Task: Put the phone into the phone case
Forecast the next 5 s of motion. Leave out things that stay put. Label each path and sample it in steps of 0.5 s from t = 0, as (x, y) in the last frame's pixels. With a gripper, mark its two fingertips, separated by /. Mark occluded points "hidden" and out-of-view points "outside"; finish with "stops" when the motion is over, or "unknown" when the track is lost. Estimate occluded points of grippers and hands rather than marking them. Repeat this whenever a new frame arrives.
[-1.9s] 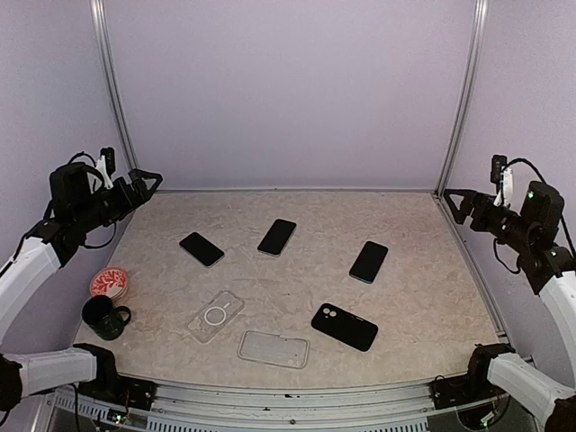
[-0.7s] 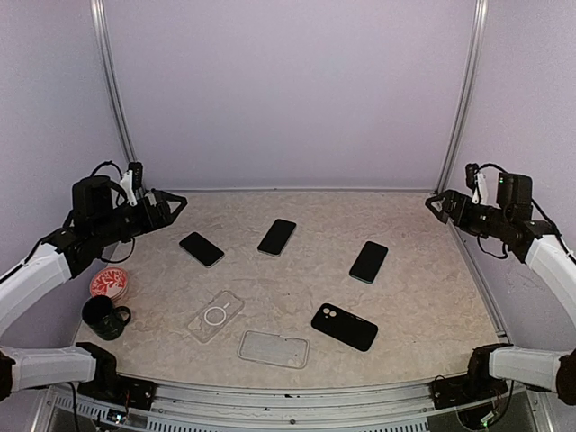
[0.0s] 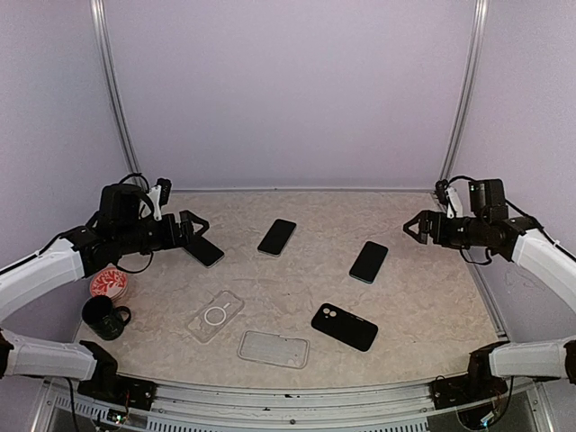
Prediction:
clear case with white ring: (215, 316) (215, 316) (215, 316) (215, 316) (215, 316) (215, 316) (225, 313) (234, 309) (236, 308) stops
robot's left gripper: (181, 231)/(208, 225) (182, 242)/(211, 233) (191, 254)/(220, 243) (195, 259)/(226, 250) (194, 277)/(222, 275) (202, 300)/(216, 301) (218, 296)/(220, 296) (225, 292)/(226, 292) (248, 259)/(252, 261) (223, 283)/(236, 289) (222, 293)/(227, 295)
robot's right gripper: (405, 227)/(430, 233) (385, 243)/(412, 243) (381, 251)/(412, 252) (363, 255)/(395, 258) (359, 256)/(391, 260) (357, 253)/(389, 256) (361, 241)/(393, 244) (363, 234)/(396, 236) (362, 236)/(394, 236) stops

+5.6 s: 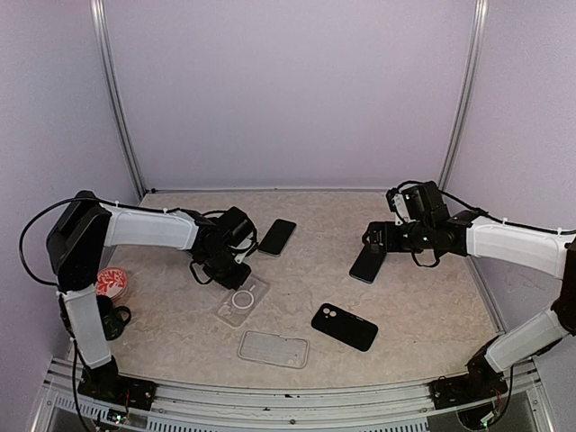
black smartphone: (369, 262) (369, 262) (369, 262) (369, 262) (368, 261) (358, 256) (350, 254) stops
clear case with white ring: (242, 301) (263, 286) (270, 296) stops
robot's left gripper: (237, 285)/(238, 286) (265, 271)/(265, 271) (276, 281)/(276, 283) (277, 270)/(286, 292) (265, 247)/(288, 274) (240, 249)/(273, 267) (231, 249)/(266, 262) (227, 243)/(262, 254) stops
robot's right gripper: (363, 239)/(395, 239) (366, 250)/(399, 252) (364, 260)/(395, 266) (354, 258)/(385, 264) (350, 260)/(382, 265) (336, 255)/(367, 254) (334, 262)/(363, 255) (339, 263)/(369, 258) (339, 264)/(368, 258) (337, 263)/(364, 258) (337, 264)/(360, 259)

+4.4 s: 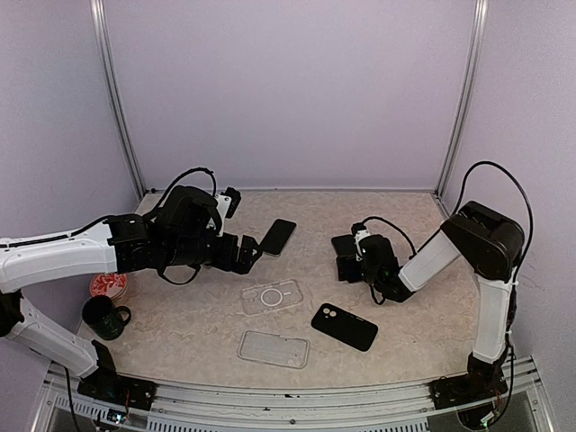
black smartphone: (348, 254) (346, 254) (345, 258) (345, 262) (346, 260) (331, 253) (317, 249) (307, 255) (305, 253) (305, 248) (301, 247)
robot's left gripper: (226, 242)/(261, 252) (226, 241)/(262, 251) (229, 235)/(266, 244) (237, 232)/(272, 235) (259, 240)/(288, 238) (273, 240)/(295, 234) (287, 238)/(303, 230) (294, 241)/(305, 232) (298, 245)/(306, 239) (300, 245)/(303, 242) (300, 245)/(301, 244)
robot's right gripper: (337, 263)/(364, 258) (337, 264)/(360, 259) (336, 267)/(359, 261) (336, 273)/(359, 264) (337, 274)/(359, 262) (324, 266)/(346, 251) (313, 267)/(334, 247) (306, 276)/(326, 252) (305, 276)/(325, 252) (303, 272)/(324, 247) (300, 274)/(328, 241)

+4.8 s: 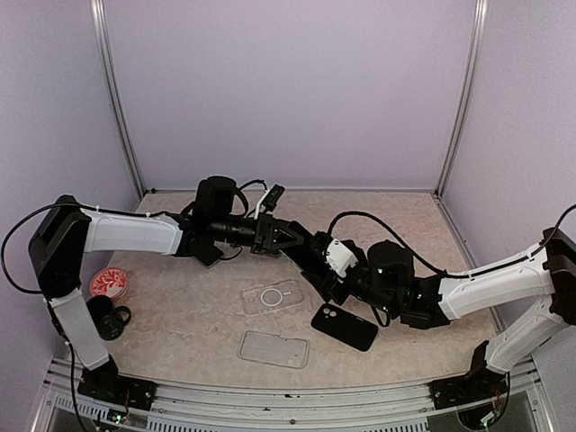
black smartphone: (305, 247) (295, 247) (286, 247) (286, 233) (293, 233) (297, 232) (298, 231) (300, 231) (301, 232) (305, 240) (299, 254)
robot's left gripper: (302, 243)/(303, 243) (293, 239)/(294, 238) (274, 238)/(274, 238) (270, 222)/(270, 221) (281, 226)/(281, 226) (282, 223)/(282, 222) (283, 223)/(283, 223) (284, 223)/(284, 222) (260, 216)/(264, 207) (223, 227)/(237, 215) (208, 260)/(223, 242)
robot's right gripper: (303, 272)/(324, 247) (302, 268)/(332, 236) (318, 244)/(338, 230) (310, 241)/(319, 240) (307, 233)/(307, 236) (306, 231)/(304, 236) (304, 235)/(303, 236) (303, 236)/(303, 236) (307, 235)/(307, 235) (307, 238)/(308, 238) (299, 256)/(300, 256)

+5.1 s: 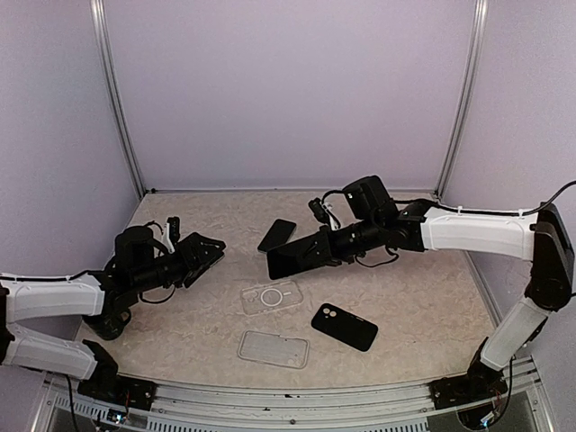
black smartphone: (298, 257) (292, 267) (286, 277) (283, 279) (282, 281) (281, 283) (280, 284) (279, 286) (277, 288) stops
robot's left gripper: (208, 264)/(223, 245) (217, 289)/(236, 269) (232, 295)/(254, 276) (239, 297)/(262, 278) (240, 298)/(263, 278) (238, 301)/(261, 282) (241, 301)/(265, 282) stops
robot's right gripper: (300, 258)/(301, 258) (289, 270)/(290, 271) (286, 278)/(287, 278) (286, 280)/(287, 281) (283, 279)/(284, 280) (283, 283)/(284, 283) (284, 284)/(285, 285) (282, 286)/(283, 287) (280, 288)/(281, 289) (278, 290)/(278, 291) (276, 291)/(276, 292)

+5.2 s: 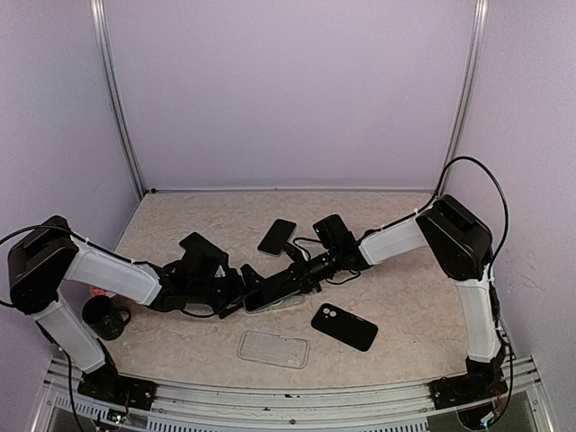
robot's left gripper: (243, 303)/(267, 283) (241, 299)/(264, 279) (240, 302)/(265, 282) (242, 301)/(268, 282) (242, 301)/(268, 282) (245, 302)/(269, 284) (246, 303)/(269, 284) (249, 301)/(270, 283) (248, 302)/(269, 283) (255, 298)/(272, 280) (258, 297)/(268, 284)

